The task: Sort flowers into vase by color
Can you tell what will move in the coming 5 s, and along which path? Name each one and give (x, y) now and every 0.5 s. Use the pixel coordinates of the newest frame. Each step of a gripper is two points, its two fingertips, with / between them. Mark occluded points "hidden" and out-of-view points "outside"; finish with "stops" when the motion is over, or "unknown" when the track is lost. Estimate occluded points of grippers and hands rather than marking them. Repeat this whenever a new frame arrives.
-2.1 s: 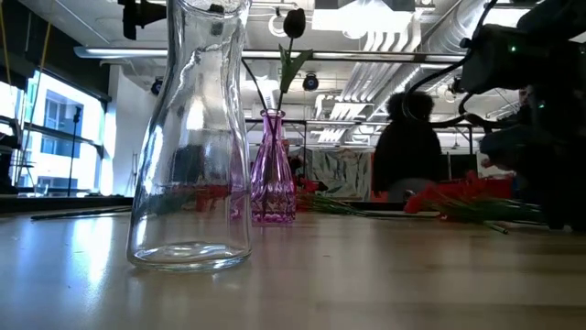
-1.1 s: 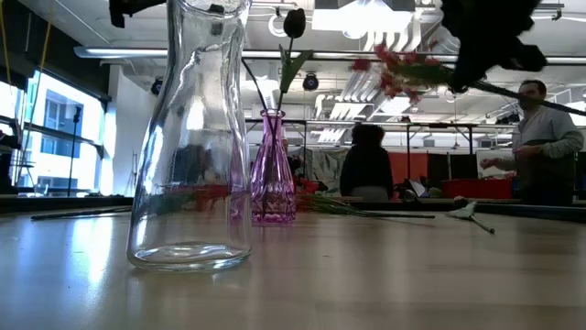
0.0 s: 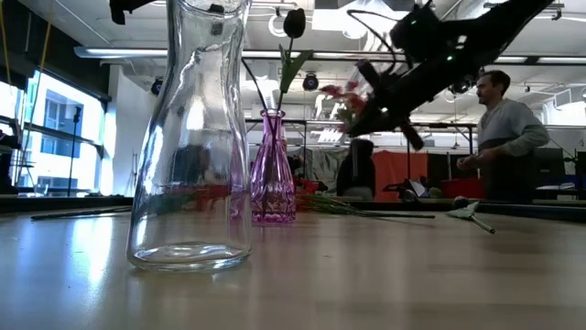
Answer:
red flower bunch: (355, 110) (273, 138) (266, 202) stops
dark tulip with leaves: (471, 214) (471, 214) (471, 214) (471, 214) (471, 214) (471, 214) (471, 214) (471, 214) (446, 163) (347, 15) (266, 8)
robot's left gripper: outside outside outside outside (173, 9)/outside (173, 15)/outside (172, 24)/outside (172, 25)/outside outside outside outside
robot's right gripper: (347, 134)/(347, 134) (283, 148)/(287, 154) (320, 149)/(335, 163) (416, 141)/(439, 158) (435, 140)/(467, 155) (462, 187)/(494, 189) (461, 217)/(491, 217) (466, 226)/(491, 228) (442, 180)/(443, 180) outside outside

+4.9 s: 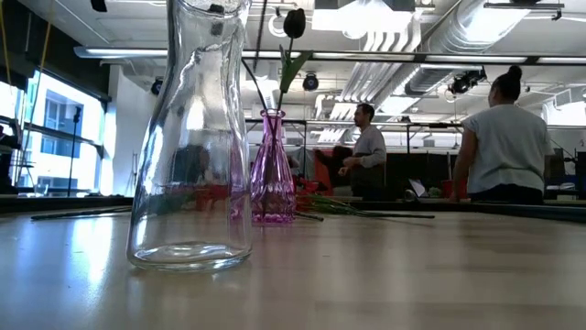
dark tulip with leaves: (264, 7) (277, 12) (285, 26) (279, 49) (279, 71) (289, 87) stops
robot's right gripper: outside outside outside outside outside/(277, 5) outside/(295, 3) outside (427, 98)/(451, 120) (387, 177)/(406, 189) (360, 217)/(380, 221) (387, 230)/(389, 230)

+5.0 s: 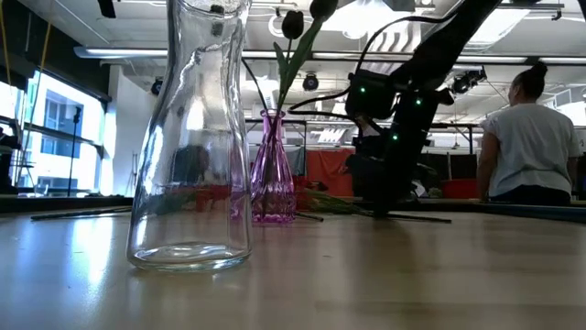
red flower bunch: (355, 204) (389, 125) hidden hidden hidden hidden (206, 14) (223, 15) (216, 22) (216, 61) (221, 45)
clear glass vase: (195, 136) (195, 136) (195, 136) (195, 136) (195, 136) (195, 136) (196, 137) (199, 139) (208, 139) stops
robot's right gripper: (387, 230)/(389, 230) (400, 128)/(400, 128) outside outside outside outside outside outside outside outside outside

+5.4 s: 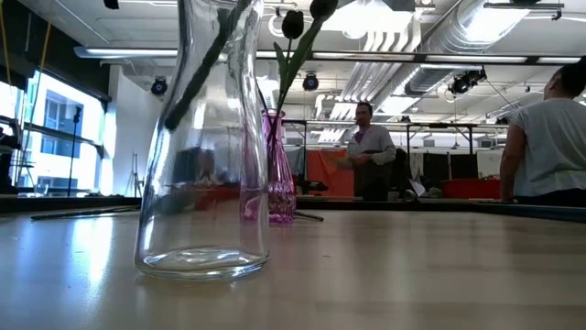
red flower bunch: (225, 32) (229, 51) (234, 71) (234, 82) (229, 82) (226, 82) stops
red flower bunch: (142, 204) (142, 204) (142, 204) (142, 204) (142, 204) (142, 204) (142, 204) (142, 204) (164, 201) (171, 104) (172, 32)
robot's left gripper: outside outside outside outside (170, 9)/outside (92, 106)/(116, 93) (115, 165)/(139, 161) (132, 207)/(153, 210) (138, 216)/(140, 216) (164, 132)/(165, 132) outside
robot's right gripper: outside outside outside outside outside outside/(533, 7) outside/(531, 8) outside/(532, 7) outside/(528, 11) outside outside

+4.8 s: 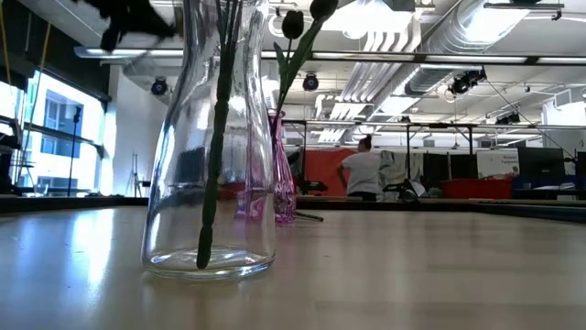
red flower bunch: (172, 32) hidden hidden hidden hidden hidden hidden hidden (207, 37) (211, 62) (212, 73)
robot's left gripper: (174, 40)/(174, 40) outside outside outside outside outside outside outside outside outside outside

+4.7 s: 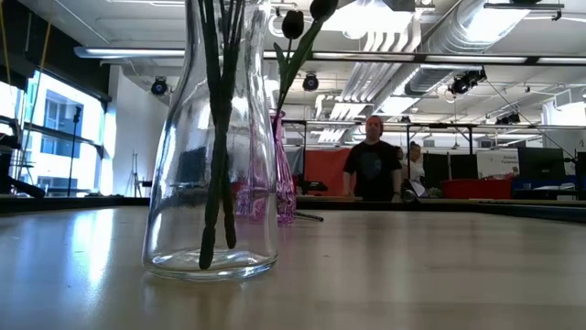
red flower bunch: (266, 202) (266, 202) (266, 202) (266, 202) (266, 202) (266, 202) (266, 202) (266, 202) (272, 198) (309, 165) (350, 125)
robot's left gripper: outside outside (168, 19)/outside (192, 87)/(202, 55) (188, 90)/(194, 58) (185, 94)/(195, 63) (184, 93)/(195, 63) (184, 93)/(195, 63) (185, 92)/(195, 61) (185, 69)/(190, 35) (182, 69)/(188, 36)
robot's right gripper: outside outside/(499, 8) (450, 16)/(463, 43) (395, 84)/(415, 94) (344, 150)/(369, 174) (319, 163)/(336, 184) (279, 161)/(294, 181) (267, 204)/(288, 214) (286, 225)/(289, 225) (348, 185)/(348, 185) (372, 79)/(372, 79)

